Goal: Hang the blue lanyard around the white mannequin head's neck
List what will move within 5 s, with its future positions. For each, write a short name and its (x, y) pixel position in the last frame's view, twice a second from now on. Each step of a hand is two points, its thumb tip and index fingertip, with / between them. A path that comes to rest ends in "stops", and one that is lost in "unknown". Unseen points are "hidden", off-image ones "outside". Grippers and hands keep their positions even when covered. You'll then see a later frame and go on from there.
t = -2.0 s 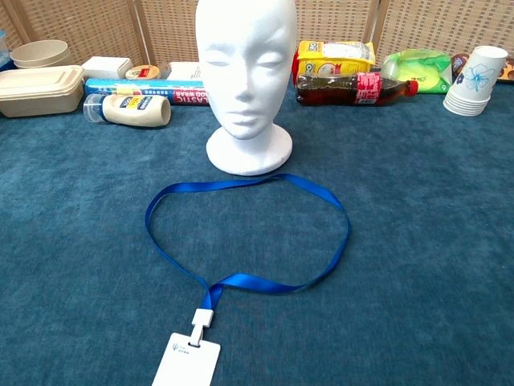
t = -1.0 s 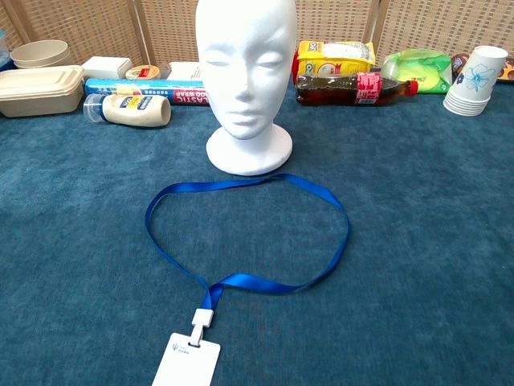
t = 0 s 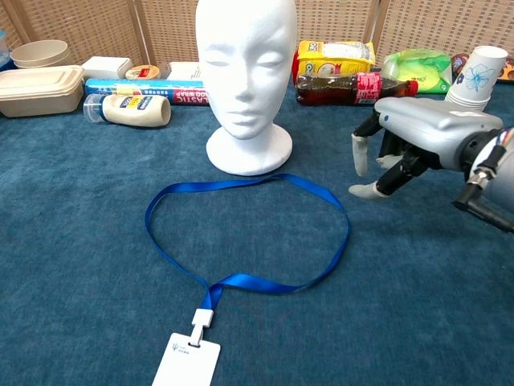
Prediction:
left robot hand: outside outside outside outside outside outside outside outside outside (42, 179)/(54, 145) (105, 180)/(107, 160)
right robot hand: (351, 190)/(361, 173) (343, 201)/(353, 185) (337, 208)/(345, 192) (332, 211)/(340, 195) (339, 204)/(348, 189) (338, 203)/(346, 192) (335, 203)/(343, 196) (336, 205)/(342, 199) (339, 204)/(342, 198) (338, 203)/(340, 196) (344, 203)/(345, 197)

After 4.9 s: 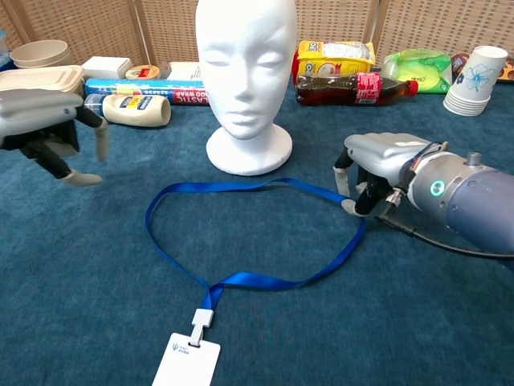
blue lanyard with badge: (236, 277) (237, 278) (238, 279) (239, 279) (239, 280) (241, 280) (242, 279) (239, 275) (224, 242) (209, 171) (200, 107)
left robot hand: (100, 179)/(102, 158) (139, 184)/(140, 168) (162, 189)/(163, 176) (174, 195)/(173, 183) (178, 193)/(176, 183) (178, 194)/(170, 186) (177, 191)/(170, 185) (168, 177)/(161, 173) (138, 126)/(130, 121) (111, 44)/(105, 41) outside
right robot hand: (344, 203)/(345, 196) (347, 206)/(348, 200) (353, 207)/(353, 201) (354, 208)/(354, 201) (358, 209)/(358, 203) (361, 209)/(362, 203) (363, 209)/(364, 203) (360, 194)/(361, 187) (355, 139)/(355, 130) (353, 95)/(353, 84) outside

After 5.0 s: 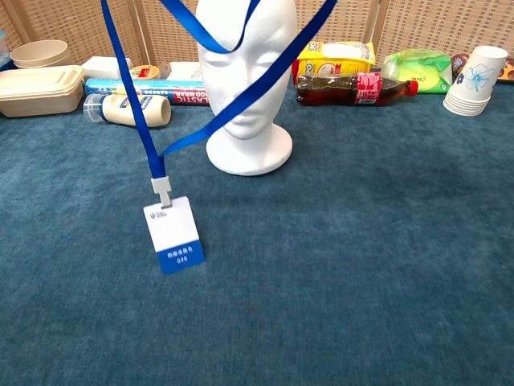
blue lanyard with badge: (199, 109) (211, 87) (227, 84) (235, 84) (238, 86) (238, 89) (235, 90) (233, 92) (234, 116) (233, 155) (230, 166)
left robot hand: outside outside outside outside outside outside (161, 0)/(157, 0) (159, 0)/(156, 0) (171, 2)/(161, 6) (181, 5)/(162, 16) outside

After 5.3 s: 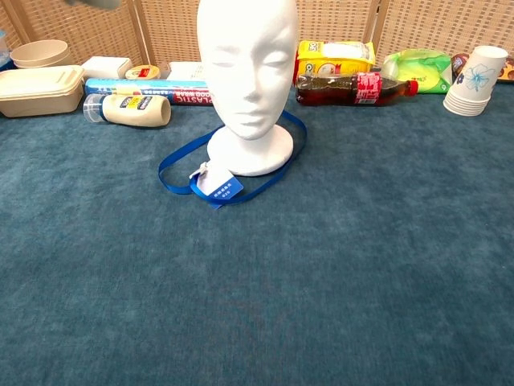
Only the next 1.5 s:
left robot hand: (117, 3)/(112, 0) (20, 47)/(27, 5) outside outside

